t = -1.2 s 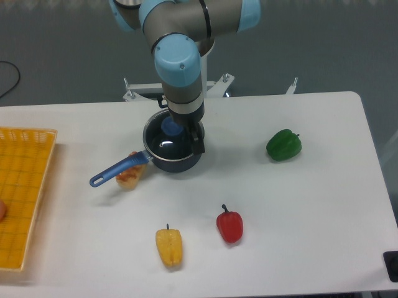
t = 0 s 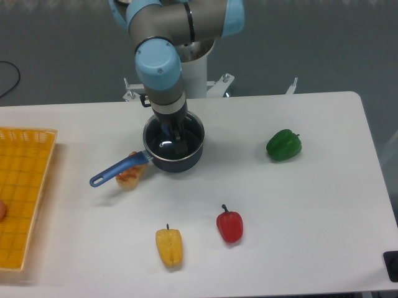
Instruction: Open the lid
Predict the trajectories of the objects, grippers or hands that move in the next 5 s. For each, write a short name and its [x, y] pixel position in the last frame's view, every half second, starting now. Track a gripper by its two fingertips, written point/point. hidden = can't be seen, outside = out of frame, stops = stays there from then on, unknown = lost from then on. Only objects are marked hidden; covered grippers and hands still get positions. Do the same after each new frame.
glass lid with blue knob: [173, 135] [173, 135] [173, 135] [173, 135] [173, 135] [173, 135] [173, 135] [174, 136] [175, 138] [176, 138] [186, 144]
gripper: [179, 150]/[170, 120] [178, 148]/[170, 118] [177, 146]/[170, 117] [173, 146]/[165, 118] [173, 146]/[166, 118] [173, 145]/[167, 119] [173, 145]/[167, 121] [173, 144]/[168, 123] [173, 145]/[168, 125] [175, 146]/[170, 126] [184, 147]/[178, 127]

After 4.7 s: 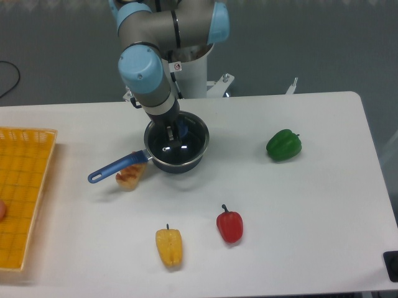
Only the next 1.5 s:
glass lid with blue knob: [177, 138] [191, 147] [204, 155] [211, 160]
gripper: [176, 145]/[171, 124] [190, 151]/[183, 130] [208, 161]/[201, 140] [215, 166]/[207, 145]

